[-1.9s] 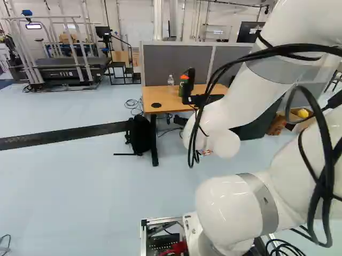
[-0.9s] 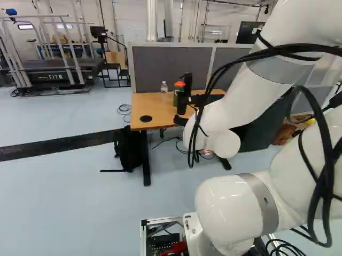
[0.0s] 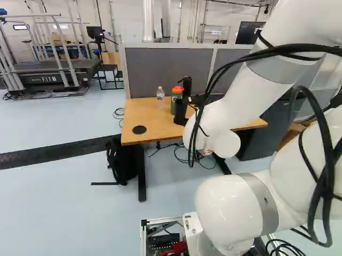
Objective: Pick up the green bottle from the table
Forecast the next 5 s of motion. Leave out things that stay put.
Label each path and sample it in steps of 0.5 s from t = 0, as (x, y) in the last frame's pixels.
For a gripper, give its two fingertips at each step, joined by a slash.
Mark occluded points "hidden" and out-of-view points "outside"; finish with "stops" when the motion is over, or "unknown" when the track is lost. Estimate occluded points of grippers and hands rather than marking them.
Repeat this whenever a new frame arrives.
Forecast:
robot's right gripper: (178, 118)/(201, 117) (178, 118)/(201, 117) (178, 117)/(200, 117) (177, 111)/(200, 111) (177, 103)/(200, 102) (176, 95)/(198, 95) (175, 92)/(196, 92) (173, 94)/(193, 93) (171, 96)/(191, 96) (171, 99)/(190, 98) (171, 101)/(190, 99)

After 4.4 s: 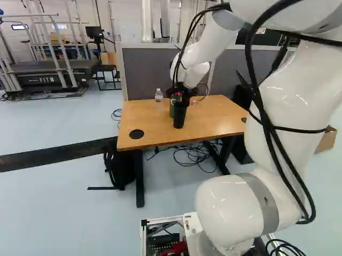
green bottle with orange cap: (176, 104) (176, 104) (176, 104) (176, 104) (176, 104) (176, 104) (176, 103) (176, 99) (177, 94) (177, 89) (177, 84)
robot's right gripper: (171, 98)/(190, 98) (171, 100)/(190, 99) (171, 100)/(189, 99) (169, 101)/(187, 100) (167, 105)/(185, 103) (168, 106)/(182, 105) (171, 106)/(179, 106) (171, 102)/(179, 102) (171, 97)/(180, 97) (172, 92)/(181, 91) (172, 86)/(181, 85)

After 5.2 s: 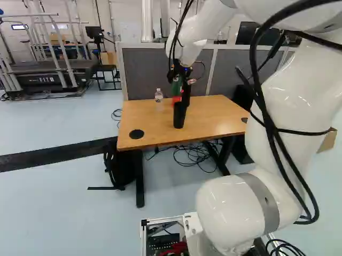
green bottle with orange cap: (177, 82) (176, 82) (176, 81) (176, 81) (176, 82) (176, 82) (176, 82) (176, 82) (177, 86) (178, 92) (179, 98)
robot's right gripper: (171, 84)/(181, 83) (171, 83)/(180, 83) (171, 83)/(180, 83) (171, 83)/(180, 83) (171, 83)/(180, 83) (171, 83)/(180, 83) (171, 83)/(180, 83) (171, 84)/(180, 83) (172, 86)/(181, 85) (173, 91)/(182, 90) (175, 97)/(185, 97)

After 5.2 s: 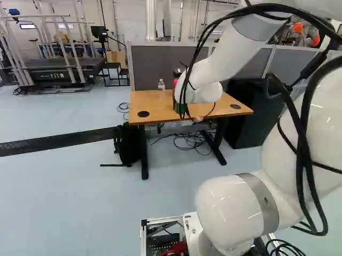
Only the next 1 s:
green bottle with orange cap: (181, 101) hidden (190, 117)
robot's right gripper: (176, 101)/(186, 100) (179, 108)/(190, 108) (182, 114)/(192, 113)

